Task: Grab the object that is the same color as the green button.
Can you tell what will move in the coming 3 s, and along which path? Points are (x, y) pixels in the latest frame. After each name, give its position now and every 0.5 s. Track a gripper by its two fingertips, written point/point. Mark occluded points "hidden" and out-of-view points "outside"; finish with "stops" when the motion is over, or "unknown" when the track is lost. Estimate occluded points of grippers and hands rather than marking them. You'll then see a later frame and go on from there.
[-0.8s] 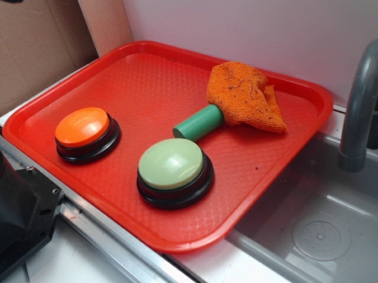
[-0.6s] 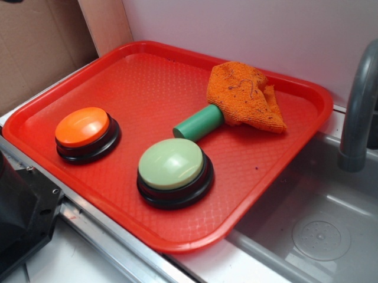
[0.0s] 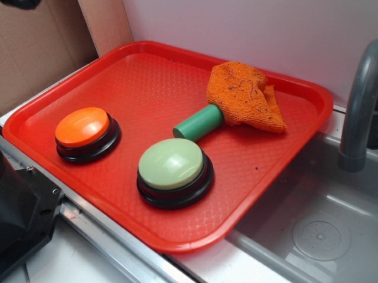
green cylinder: (199, 123) (199, 123) (199, 123) (199, 123) (199, 123) (201, 125) (177, 98)
robot's right gripper: outside/(36, 5) (66, 10)/(101, 14) (123, 46)/(166, 49) (161, 88)/(205, 96) (182, 120)/(224, 131) (196, 130)/(229, 138) (172, 100)/(204, 108)

